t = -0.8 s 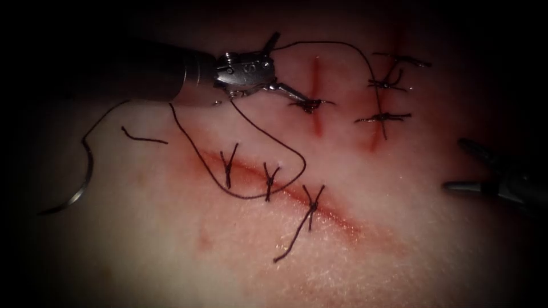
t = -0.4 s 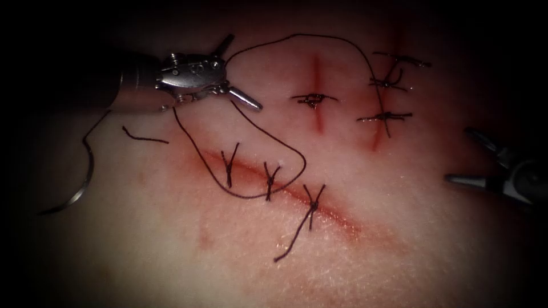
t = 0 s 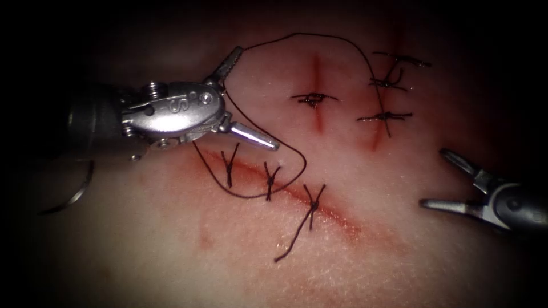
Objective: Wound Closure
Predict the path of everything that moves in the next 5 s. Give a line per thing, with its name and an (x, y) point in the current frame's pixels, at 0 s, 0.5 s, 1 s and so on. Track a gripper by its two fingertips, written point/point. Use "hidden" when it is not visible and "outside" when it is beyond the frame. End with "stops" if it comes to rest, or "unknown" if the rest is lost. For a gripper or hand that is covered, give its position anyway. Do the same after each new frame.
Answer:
short black suture thread piece: (290, 245) (290, 245) (287, 242) (273, 230) (278, 229) (282, 236) (280, 246) (236, 265) (200, 271) (186, 265) (184, 260)
left gripper: (240, 49)/(278, 146) (257, 151)/(292, 238) (274, 220)/(298, 280) (281, 231)/(284, 237) (288, 228)/(290, 235) (293, 236)/(296, 242) (290, 247)/(293, 254) (241, 269)/(243, 277) (201, 278)/(203, 286) (186, 276)/(187, 283) (180, 269)/(180, 290)
right gripper: (443, 151)/(420, 203) (418, 166)/(396, 219) (395, 179)/(373, 232) (360, 189)/(339, 240) (309, 180)/(295, 226) (280, 179)/(269, 223) (267, 177)/(254, 220) (332, 201)/(314, 247) (357, 235)/(342, 270) (325, 264)/(319, 279) (273, 258)/(269, 267)

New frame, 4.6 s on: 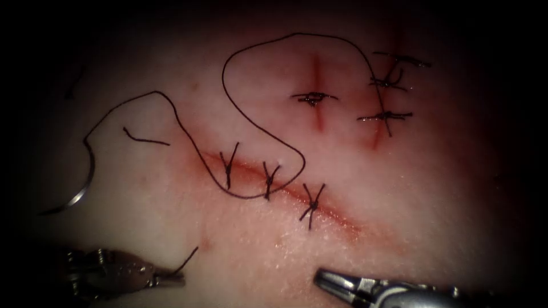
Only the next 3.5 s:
short black suture thread piece: (183, 264) (184, 258) (185, 253) (188, 251) (192, 255) stops
left gripper: (183, 275)/(184, 282) (179, 268)/(179, 292) (174, 260)/(175, 302) (168, 245)/(171, 299) (160, 218)/(167, 278) (163, 187)/(171, 253) (167, 164)/(172, 233) (158, 163)/(161, 233)
right gripper: (319, 270)/(314, 281) (262, 255)/(258, 264) (206, 239)/(202, 247) (196, 238)/(194, 251) (257, 259)/(260, 287) (325, 235)/(328, 281) (384, 177)/(382, 239) (400, 175)/(399, 236)

